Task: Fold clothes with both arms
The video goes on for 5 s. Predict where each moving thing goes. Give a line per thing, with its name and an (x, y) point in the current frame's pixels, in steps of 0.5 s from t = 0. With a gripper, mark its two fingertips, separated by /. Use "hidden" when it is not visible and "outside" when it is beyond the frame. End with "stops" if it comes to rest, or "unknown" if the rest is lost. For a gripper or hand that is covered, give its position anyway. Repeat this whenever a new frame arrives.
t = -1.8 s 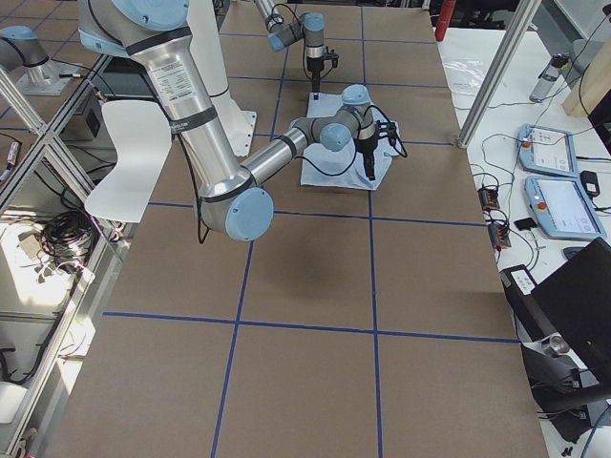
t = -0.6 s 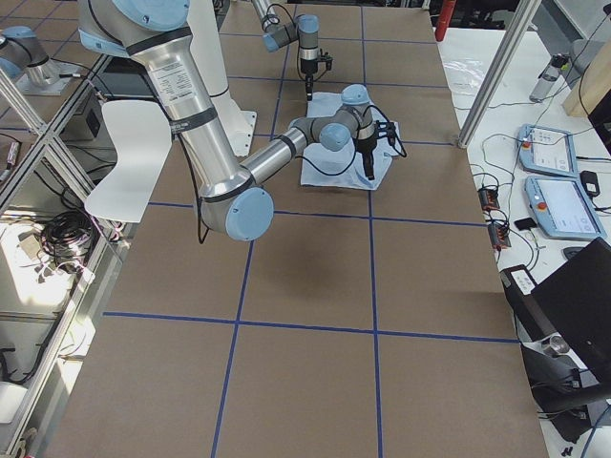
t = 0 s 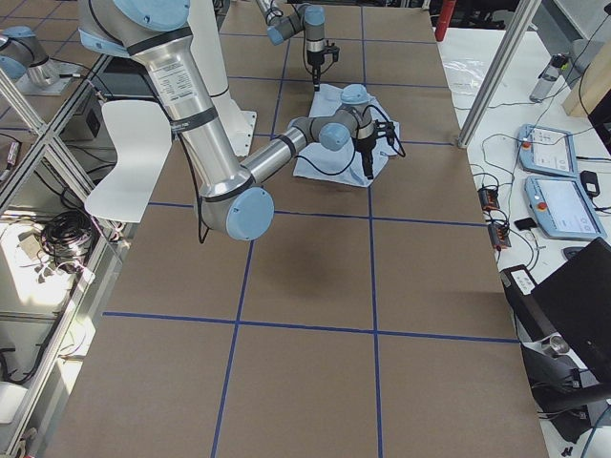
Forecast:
light blue shirt: (346, 136) (357, 129) (368, 121) (374, 117) (375, 117) (375, 117) (375, 117) (375, 117) (375, 118) (372, 122) (365, 136)
robot's left gripper: (317, 91)/(317, 91) (344, 79)/(344, 80) (383, 80)/(383, 80) (404, 79)/(404, 80) (395, 67)/(392, 75) (392, 65)/(389, 74) stops
robot's right gripper: (370, 161)/(371, 178) (370, 160)/(370, 177) (368, 155)/(369, 173) (369, 150)/(369, 168) (371, 139)/(368, 156) (369, 136)/(362, 150) (371, 139)/(365, 151) (373, 141)/(368, 152) (371, 148)/(370, 149) (366, 150)/(366, 150) (349, 162)/(348, 162)

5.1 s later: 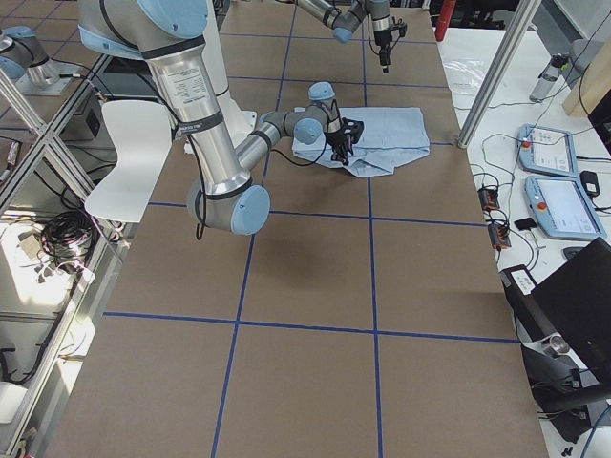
robot's right gripper: (346, 164)/(346, 165) (339, 170)/(339, 170) (337, 169)/(334, 176) (335, 143)/(334, 157) (310, 135)/(315, 148) (302, 140)/(313, 150) (303, 145)/(313, 151) (301, 147)/(311, 151) (303, 147)/(310, 151) stops

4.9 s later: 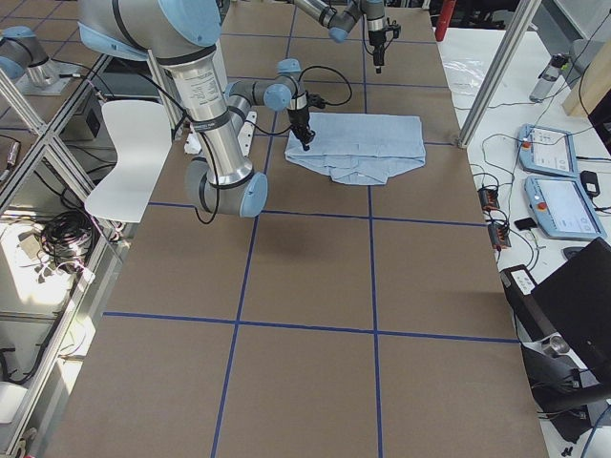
robot's left gripper: (382, 66)/(379, 74) (382, 66)/(379, 74) (382, 66)/(378, 74) (382, 66)/(378, 74) (382, 67)/(379, 74) (382, 66)/(379, 74) (382, 66)/(379, 74) (382, 66)/(378, 73) (370, 67)/(366, 73) (355, 75)/(352, 80) (347, 79)/(344, 84)
robot's right gripper: (307, 150)/(307, 150) (303, 142)/(308, 146) (300, 145)/(304, 148) (302, 148)/(303, 148) (304, 151)/(304, 151) (300, 161)/(300, 161) (304, 151)/(308, 158) (325, 138)/(328, 153) (329, 132)/(330, 149) stops

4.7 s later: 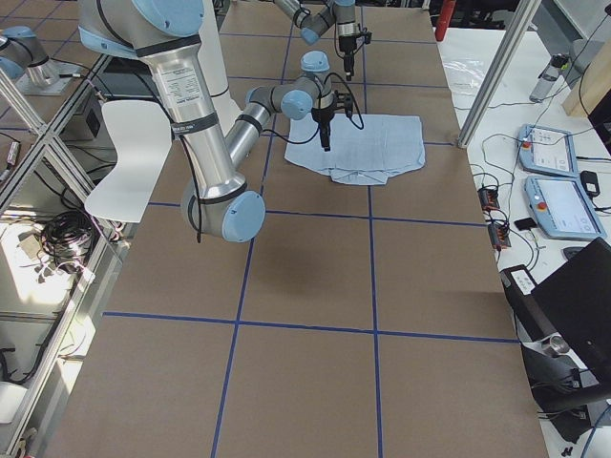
robot's left gripper: (352, 77)/(349, 82) (343, 81)/(341, 87) (329, 92)/(328, 99) (314, 105)/(314, 112) (306, 110)/(304, 117) (298, 113)/(297, 118) stops
robot's right gripper: (328, 133)/(328, 150) (328, 133)/(328, 151) (328, 132)/(327, 150) (328, 132)/(327, 150) (328, 132)/(327, 150) (328, 133)/(327, 150) (328, 133)/(327, 151) (328, 136)/(326, 154) (323, 138)/(316, 156) (304, 143)/(290, 156) (299, 146)/(284, 157)

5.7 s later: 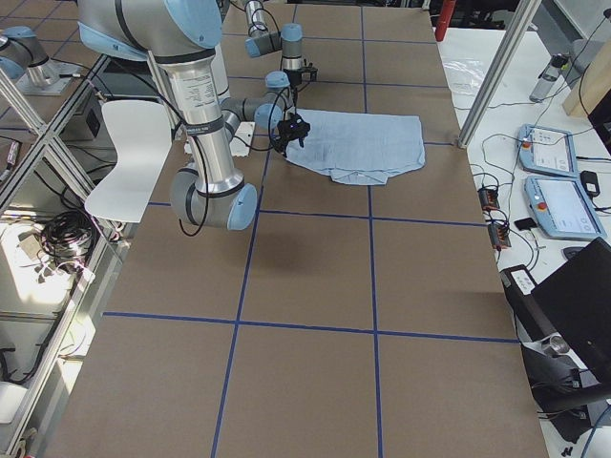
light blue shirt: (355, 145) (355, 145) (355, 145) (356, 145) (356, 145) (352, 144) (334, 141) (328, 142) (336, 145) (342, 147) (346, 148)
robot's left gripper: (294, 115)/(294, 115) (294, 115)/(294, 115) (294, 115)/(294, 115) (294, 114)/(294, 115) (294, 115)/(294, 115) (292, 110)/(292, 110) (284, 96)/(284, 96) (284, 85)/(284, 85) (321, 89)/(321, 89) (352, 99)/(352, 99) (369, 114)/(369, 114)
robot's right gripper: (301, 148)/(286, 157) (298, 148)/(283, 157) (298, 149)/(285, 157) (295, 151)/(291, 153) (294, 148)/(293, 148) (290, 139)/(290, 139) (273, 123)/(272, 124) (278, 121)/(278, 121) (315, 123)/(314, 124) (350, 131)/(350, 132) (376, 146)/(376, 146)

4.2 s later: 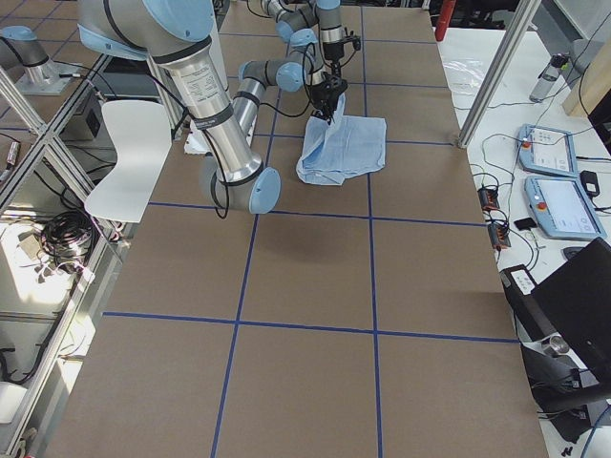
light blue shirt: (340, 146) (344, 147) (348, 148) (352, 150) stops
robot's left gripper: (338, 93)/(338, 93) (363, 106)/(363, 106) (373, 117)/(373, 117) (381, 113)/(381, 113) (378, 105)/(379, 113) (372, 106)/(371, 116) (366, 100)/(364, 109) (365, 98)/(363, 107) stops
robot's right gripper: (331, 125)/(331, 125) (366, 137)/(365, 138) (380, 154)/(380, 154) (382, 156)/(382, 156) (388, 142)/(382, 155) (383, 148)/(378, 163) (355, 143)/(350, 158) (338, 149)/(333, 165) (328, 153)/(324, 169) (326, 160)/(322, 175) (323, 163)/(319, 178)

